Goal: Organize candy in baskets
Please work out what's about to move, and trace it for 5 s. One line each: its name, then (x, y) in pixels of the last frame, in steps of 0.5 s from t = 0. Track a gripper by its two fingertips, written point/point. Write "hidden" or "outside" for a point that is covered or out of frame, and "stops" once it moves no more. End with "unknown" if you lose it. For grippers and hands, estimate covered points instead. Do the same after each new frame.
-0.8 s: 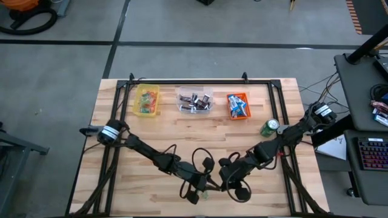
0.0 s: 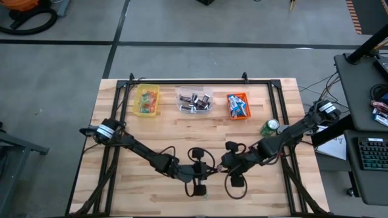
green wrapped candy: (204, 191) (204, 191) (204, 191) (204, 191) (204, 191) (204, 191) (204, 191) (204, 191) (203, 190) (195, 176) (163, 117)
brown and silver chocolate bar: (219, 169) (217, 165) (212, 152) (201, 114) (199, 100) (200, 103) stops
robot's left gripper: (217, 171)/(217, 171) (219, 170)/(219, 170) (211, 163)/(211, 167) (189, 152)/(189, 158) (189, 163)/(188, 170) (195, 173)/(192, 183) (203, 184)/(199, 193) (205, 184)/(201, 191) (204, 184)/(201, 189) (195, 180)/(195, 180) (164, 119)/(164, 119)
robot's right gripper: (222, 172)/(221, 166) (218, 171)/(218, 166) (214, 163)/(214, 163) (200, 106)/(200, 106) (198, 98)/(199, 94) (203, 117)/(204, 111) (212, 153)/(210, 145) (219, 173)/(218, 164) (220, 174)/(218, 166) (220, 174)/(218, 165) (221, 170)/(221, 161)

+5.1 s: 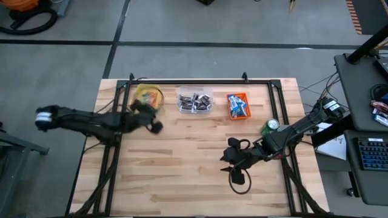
green wrapped candy: (159, 109) (154, 108) (150, 106) (145, 105) stops
robot's left gripper: (159, 112)/(159, 112) (142, 98)/(143, 98) (154, 112)/(156, 115) (146, 138)/(146, 141) (141, 136)/(141, 139) (143, 137)/(143, 140) (150, 130)/(150, 130) stops
robot's right gripper: (221, 170)/(221, 161) (222, 168)/(221, 159) (223, 161)/(221, 152) (233, 144)/(232, 136) (241, 134)/(241, 126) (246, 131)/(245, 123) stops

